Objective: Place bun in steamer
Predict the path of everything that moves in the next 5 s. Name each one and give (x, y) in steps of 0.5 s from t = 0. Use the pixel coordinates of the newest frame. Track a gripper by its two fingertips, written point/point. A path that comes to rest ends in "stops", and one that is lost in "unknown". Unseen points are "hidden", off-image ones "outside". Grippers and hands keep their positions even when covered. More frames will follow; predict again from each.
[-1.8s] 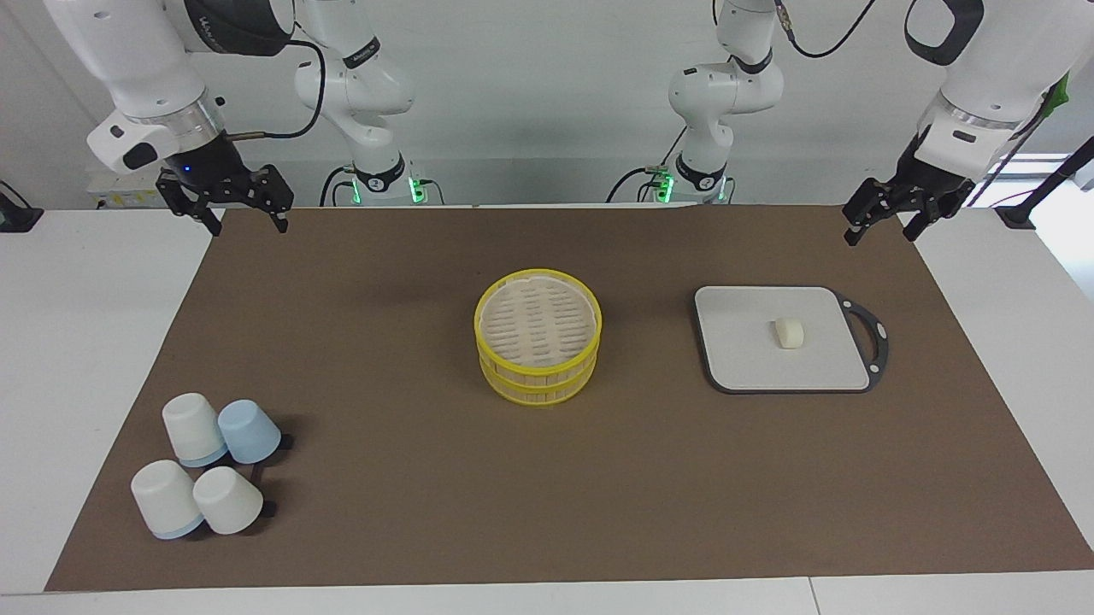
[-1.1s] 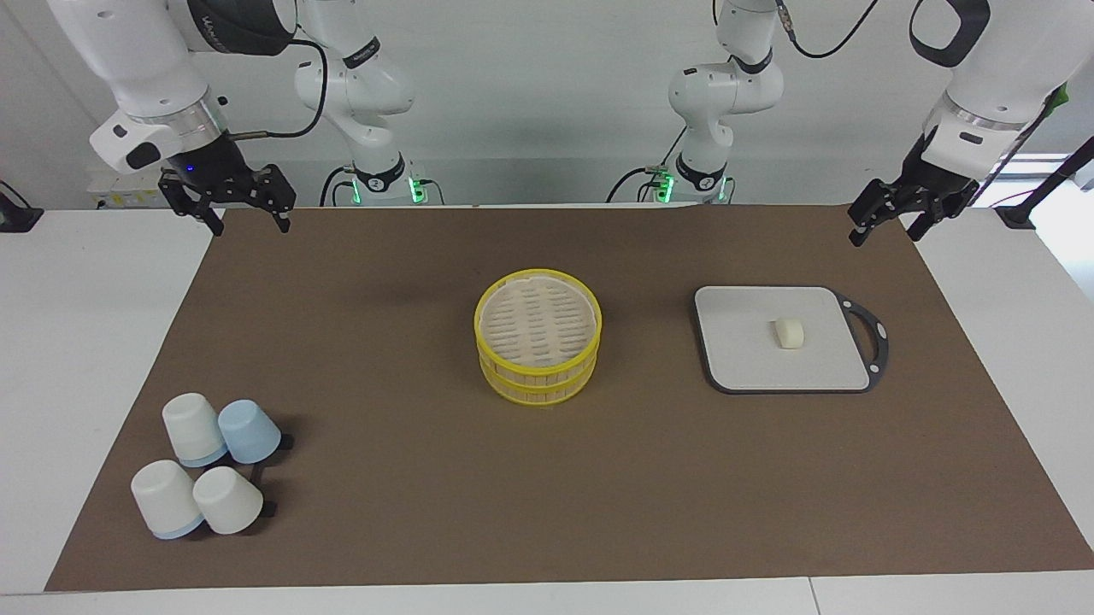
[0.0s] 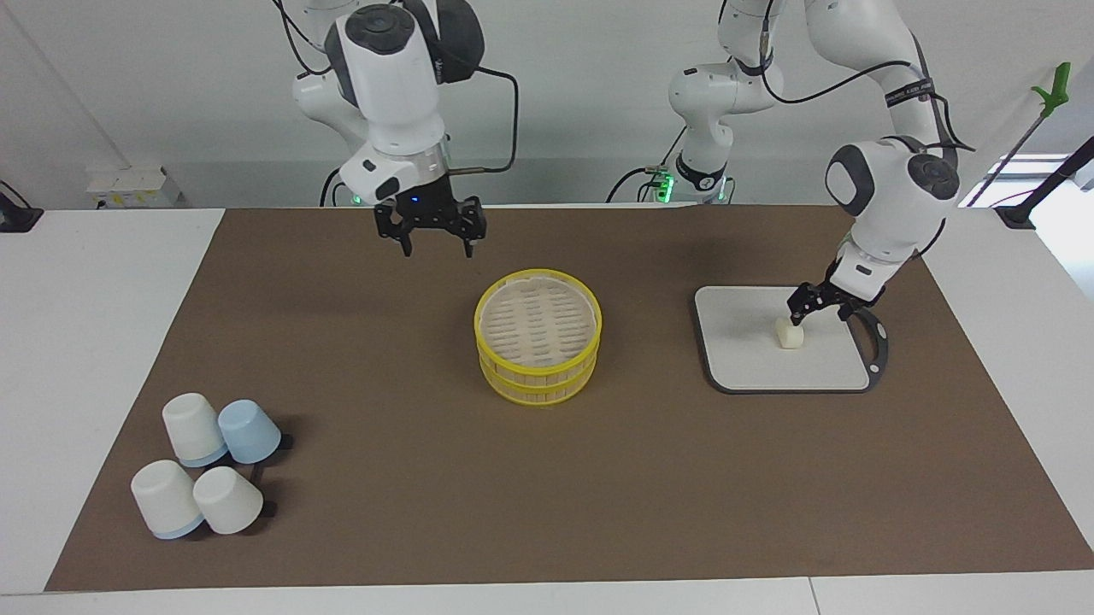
yellow-rimmed steamer lid: (538, 326) (538, 326) (538, 326) (538, 326) (538, 326) (538, 326) (533, 315) (496, 289) (396, 302) (325, 324) (321, 325)
small white bun: (788, 333) (788, 333) (788, 333) (796, 335) (806, 334) (809, 329) (799, 327) (794, 325) (744, 317) (652, 307) (567, 328)
robot's left gripper: (798, 322)/(842, 318) (770, 334)/(812, 331) (769, 335)/(803, 332) (782, 336)/(792, 336) (799, 332)/(809, 332) (796, 328)/(806, 327) (789, 325)/(800, 323) (782, 324)/(793, 322) (740, 315)/(751, 313) (637, 303)/(648, 300) (542, 331)/(554, 327)
robot's right gripper: (409, 253)/(465, 254) (504, 281)/(558, 284) (566, 308)/(617, 311) (579, 308)/(628, 310) (571, 313)/(618, 316) (582, 316)/(601, 318) (590, 311)/(594, 312) (557, 277)/(563, 278) (448, 284)/(453, 283) (398, 298)/(404, 297) (396, 296)/(402, 294)

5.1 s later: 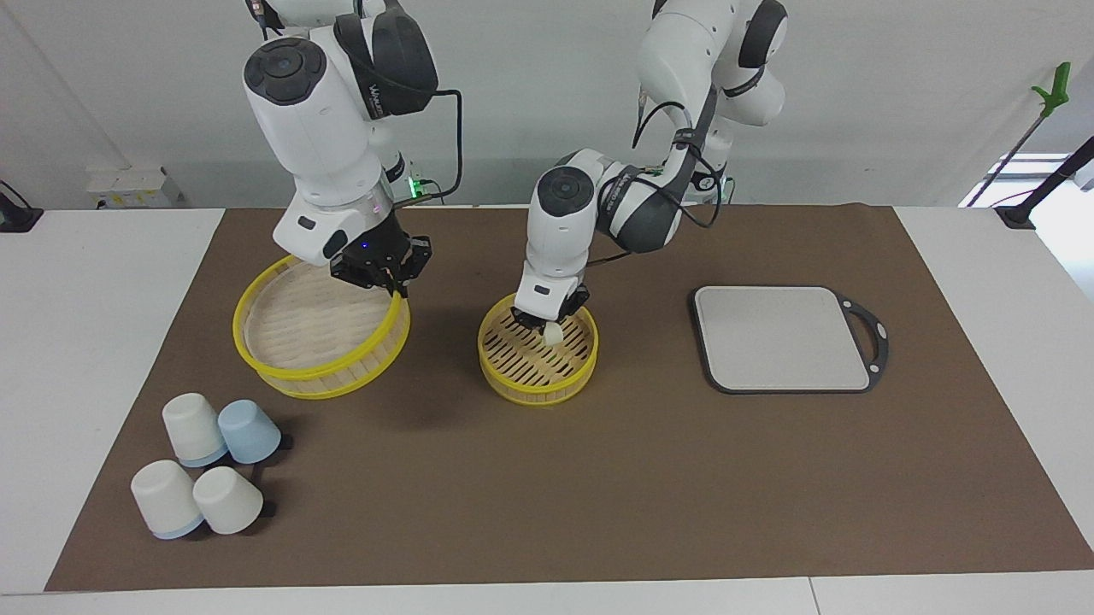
yellow-rimmed steamer lid: (321, 325) (323, 320) (325, 319) (326, 319) (326, 320) (328, 328) (361, 318) (413, 307) (478, 309) (525, 321) (534, 323)
robot's left gripper: (536, 335)/(548, 331) (534, 343)/(546, 338) (536, 347)/(550, 341) (535, 348)/(549, 343) (523, 351)/(561, 336) (526, 350)/(568, 331) (626, 337)/(664, 310) (771, 304)/(810, 278) (882, 245)/(925, 227) (878, 227)/(924, 213) (852, 218)/(902, 207)
robot's right gripper: (396, 295)/(402, 294) (397, 294)/(403, 293) (398, 296)/(403, 295) (398, 297)/(404, 296) (398, 297)/(404, 296) (399, 304)/(405, 303) (408, 302)/(414, 302) (483, 299)/(488, 299) (564, 311)/(569, 311) (593, 325)/(598, 325) (593, 330)/(598, 331)

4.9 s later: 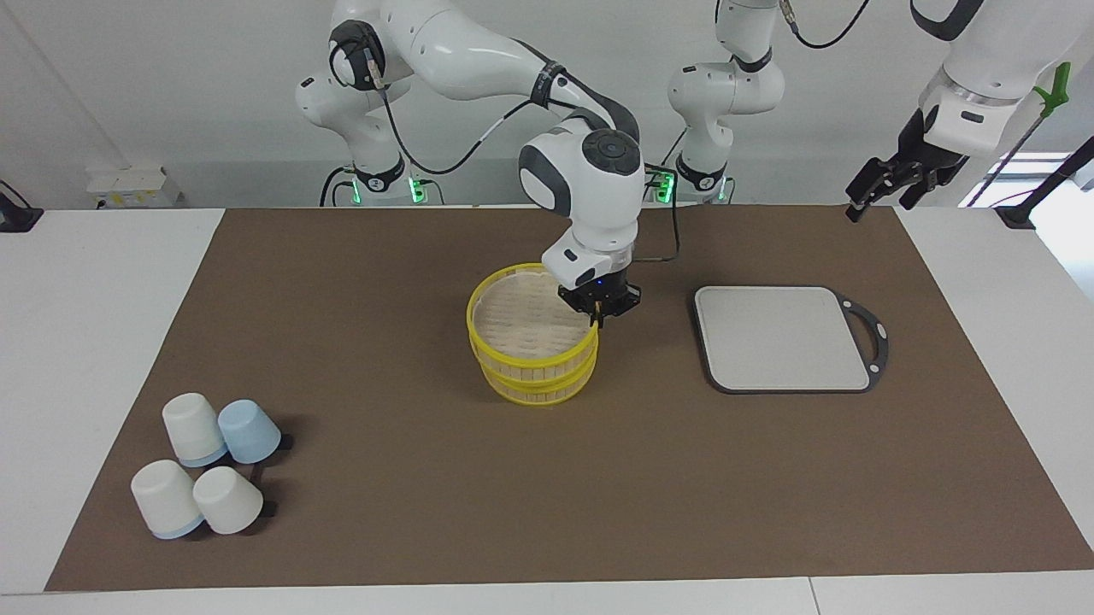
robot's left gripper: (854, 218)/(903, 206) (846, 228)/(895, 217) (839, 226)/(889, 216) (828, 231)/(879, 222) stops
robot's right gripper: (593, 327)/(598, 328) (591, 333)/(596, 333) (595, 330)/(599, 331) (596, 332)/(601, 333) (581, 333)/(607, 336) (540, 296)/(594, 298) (388, 282)/(450, 276) (283, 265)/(345, 260) (247, 254)/(307, 254) (253, 262)/(312, 262) (242, 269)/(304, 267)

